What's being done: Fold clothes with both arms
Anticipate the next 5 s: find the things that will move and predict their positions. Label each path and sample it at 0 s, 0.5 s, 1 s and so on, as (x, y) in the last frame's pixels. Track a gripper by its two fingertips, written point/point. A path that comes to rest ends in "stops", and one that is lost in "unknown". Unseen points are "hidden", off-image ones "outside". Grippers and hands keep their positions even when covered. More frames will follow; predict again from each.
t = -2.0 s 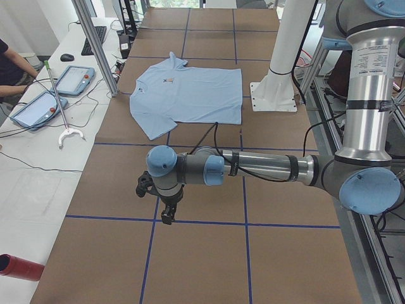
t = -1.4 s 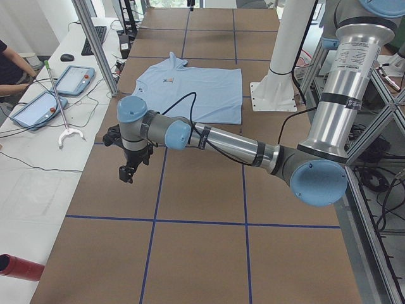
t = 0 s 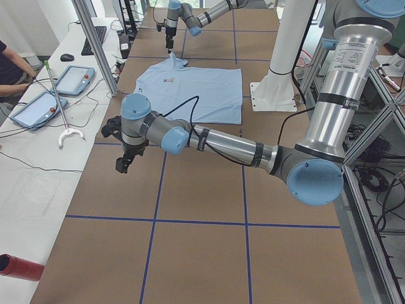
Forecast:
robot's left gripper: (125, 171)/(140, 156) (125, 172)/(140, 156) (126, 172)/(141, 157) (130, 170)/(144, 154) (131, 171)/(145, 154) (131, 170)/(145, 154) (130, 170)/(144, 153) (130, 169)/(144, 152) (130, 167)/(143, 150) (136, 155)/(145, 137) (152, 141)/(154, 126)
robot's right gripper: (170, 55)/(168, 50) (173, 58)/(171, 53) (174, 58)/(173, 55) (174, 56)/(173, 55) (173, 56)/(173, 55) (172, 56)/(172, 56) (167, 71)/(167, 71) (159, 80)/(159, 78) (157, 79)/(158, 73) (157, 68)/(158, 62) (168, 45)/(169, 40)

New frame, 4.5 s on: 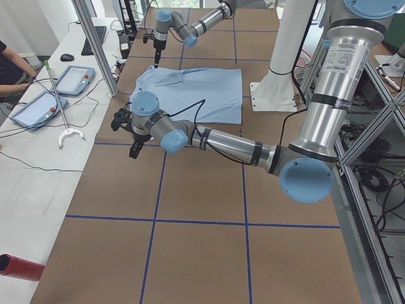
robot's left gripper: (135, 156)/(144, 138) (150, 142)/(153, 127) (157, 136)/(157, 122) (150, 139)/(149, 126) (150, 142)/(150, 129) (151, 142)/(151, 130) (151, 142)/(151, 132) (151, 141)/(151, 132) (150, 137)/(150, 134) (150, 125)/(150, 125) (152, 105)/(152, 105)
robot's right gripper: (157, 70)/(158, 63) (167, 47)/(168, 41) (182, 37)/(181, 31) (185, 41)/(183, 35) stops

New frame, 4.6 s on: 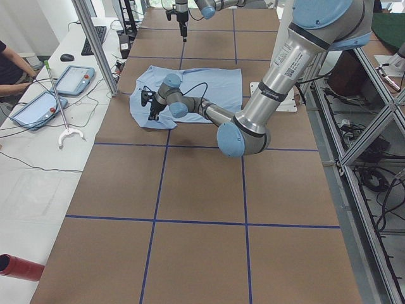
robot's left gripper: (150, 121)/(150, 121) (152, 103)/(152, 103) (152, 98)/(151, 97) (154, 96)/(154, 94) (154, 98)/(154, 87) (162, 105)/(162, 93) (174, 108)/(176, 95) (178, 106)/(180, 93) stops
robot's right gripper: (186, 43)/(183, 38) (186, 43)/(184, 38) (186, 44)/(184, 38) (186, 44)/(184, 38) (185, 44)/(183, 39) (188, 52)/(187, 46) (211, 64)/(210, 58) (231, 69)/(231, 63) (235, 70)/(235, 63) (237, 73)/(236, 66) (237, 74)/(237, 68)

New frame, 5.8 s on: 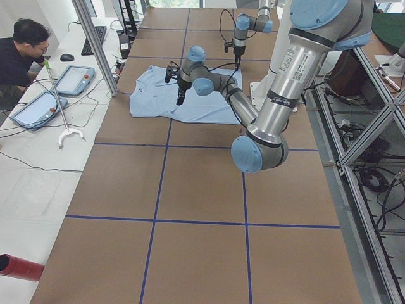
light blue T-shirt: (186, 94) (186, 94) (186, 94) (186, 94) (186, 94) (186, 94) (186, 94) (186, 94) (187, 94) (189, 94) (196, 94)
robot's left gripper: (178, 105)/(180, 92) (178, 105)/(180, 92) (180, 104)/(182, 91) (207, 112)/(204, 99) (233, 122)/(228, 111) (241, 127)/(236, 117) (241, 127)/(236, 118) (241, 126)/(236, 119) (239, 124)/(238, 122) (240, 120)/(240, 120) (251, 113)/(251, 112)
robot's right gripper: (237, 72)/(237, 71) (237, 71)/(237, 71) (237, 70)/(237, 70) (237, 69)/(237, 69) (236, 68)/(236, 68) (236, 68)/(236, 68) (236, 68)/(236, 67) (236, 67)/(236, 67) (236, 67)/(236, 67) (236, 65)/(236, 65) (240, 60)/(240, 60)

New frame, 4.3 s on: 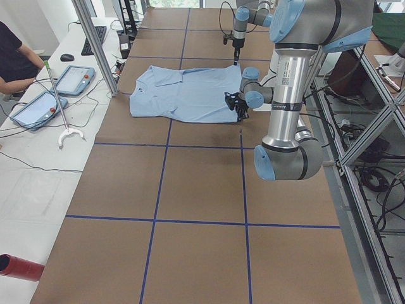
light blue T-shirt: (187, 94) (193, 94) (203, 93) (204, 94) (199, 94) (192, 94) (188, 94) (186, 94) (183, 94) stops
robot's left gripper: (239, 122)/(238, 122) (246, 116)/(246, 115) (259, 109)/(259, 108) (260, 105)/(260, 105) (241, 102)/(241, 102) (221, 99)/(221, 99) (195, 102)/(195, 102) (180, 106)/(180, 106) (169, 109)/(169, 109) (163, 112)/(163, 111) (162, 110)/(162, 109)
robot's right gripper: (236, 66)/(236, 66) (238, 62)/(238, 62) (246, 57)/(246, 57) (250, 53)/(250, 53) (233, 54)/(233, 54) (210, 50)/(210, 50) (190, 54)/(190, 54) (175, 50)/(175, 50) (168, 52)/(168, 52) stops

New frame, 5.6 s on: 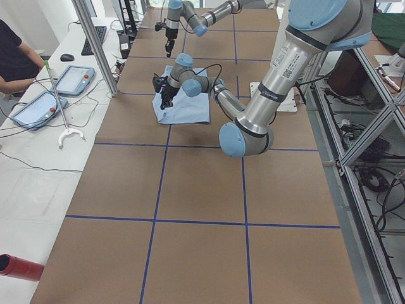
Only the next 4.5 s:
light blue T-shirt: (182, 96) (182, 96) (182, 96) (182, 96) (182, 96) (187, 93) (200, 87) (210, 83) (219, 80) (223, 79)
robot's left gripper: (162, 110)/(162, 108) (164, 112)/(161, 101) (165, 111)/(161, 100) (165, 111)/(162, 99) (165, 111)/(162, 100) (165, 111)/(162, 99) (165, 110)/(162, 99) (170, 108)/(167, 96) (181, 102)/(178, 90) (207, 101)/(201, 90)
robot's right gripper: (169, 59)/(170, 58) (170, 60)/(174, 56) (193, 66)/(195, 61) (201, 70)/(202, 65) (204, 72)/(204, 70) (205, 71)/(205, 71) (226, 66)/(226, 66) (255, 61)/(254, 61) (252, 60)/(250, 57) (229, 51)/(229, 49)

